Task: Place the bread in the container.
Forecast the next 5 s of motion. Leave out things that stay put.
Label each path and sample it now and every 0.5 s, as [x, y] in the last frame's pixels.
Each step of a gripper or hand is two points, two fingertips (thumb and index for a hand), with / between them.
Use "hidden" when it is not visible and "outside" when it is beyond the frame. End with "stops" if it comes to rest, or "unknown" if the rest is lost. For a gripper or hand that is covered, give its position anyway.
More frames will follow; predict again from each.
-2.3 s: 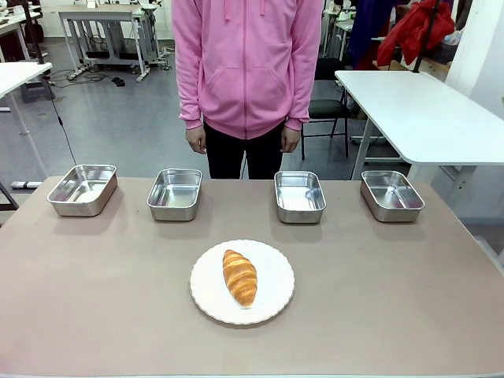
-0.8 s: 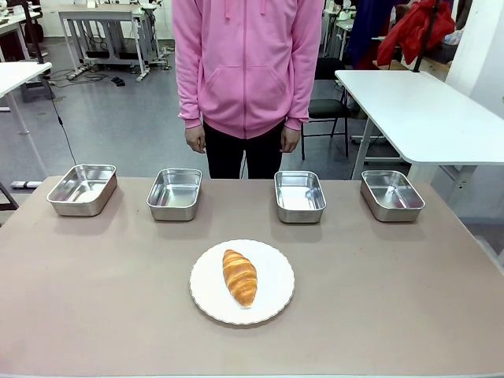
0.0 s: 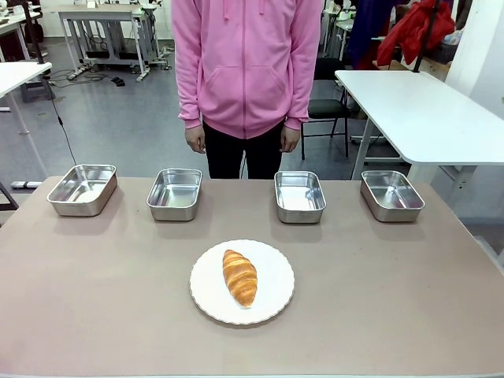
human hand on the left: [203, 147]/[203, 153] [204, 147]/[203, 153] [204, 147]/[203, 153] [204, 147]/[203, 153] [205, 148]/[204, 153] [197, 151]/[191, 157] [190, 159]/[181, 168] stops
human hand on the right: [282, 146]/[281, 151] [282, 146]/[281, 151] [282, 146]/[281, 151] [282, 146]/[281, 151] [282, 146]/[281, 151] [286, 146]/[285, 151] [295, 146]/[294, 150] [314, 146]/[311, 150] [317, 152]/[313, 157] [311, 151]/[309, 156] [287, 149]/[286, 154]
robot's left gripper: outside outside outside outside outside outside outside outside outside outside [106, 84]/[88, 86]

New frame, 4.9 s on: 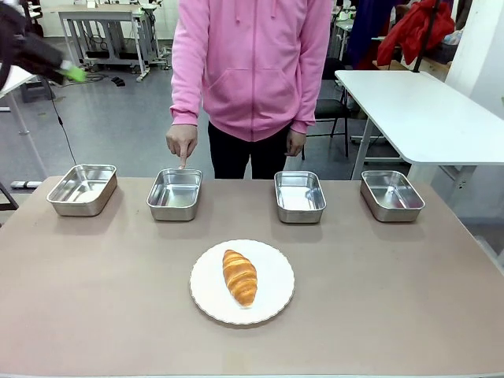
golden croissant: [240, 278] [240, 278] [240, 278] [240, 278] [240, 278] [240, 278] [240, 278] [240, 278] [240, 278] [240, 270] [239, 262]
robot's left gripper: [79, 79]/[64, 81] [195, 139]/[165, 137] [224, 197]/[190, 198] [224, 186]/[189, 188] [236, 211]/[198, 211] [259, 235]/[219, 241] [263, 255]/[223, 262] [259, 270]/[219, 278] [256, 278]/[222, 285] [254, 278]/[228, 282] [254, 277]/[228, 282]

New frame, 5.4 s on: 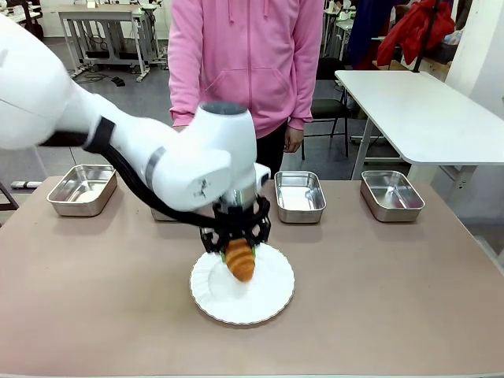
golden croissant: [239, 255] [197, 196] [168, 175] [160, 177] [165, 179] [170, 183] [174, 187] [176, 195] stops
human hand on the left: [189, 157]/[183, 168] [189, 157]/[183, 168] [189, 157]/[183, 168] [189, 156]/[183, 168] [190, 156]/[183, 168] [190, 156]/[183, 168] [190, 156]/[183, 168] [190, 156]/[183, 168] [190, 156]/[183, 168] [191, 155]/[184, 167] [197, 153]/[192, 161]
robot's left gripper: [253, 261]/[227, 265] [214, 194]/[188, 196] [178, 177]/[155, 176] [178, 181]/[156, 180] [181, 182]/[159, 181] [185, 185]/[164, 184] [191, 182]/[164, 181] [192, 184]/[162, 182] [193, 182]/[163, 181] [193, 182]/[164, 180] [191, 170]/[158, 168]

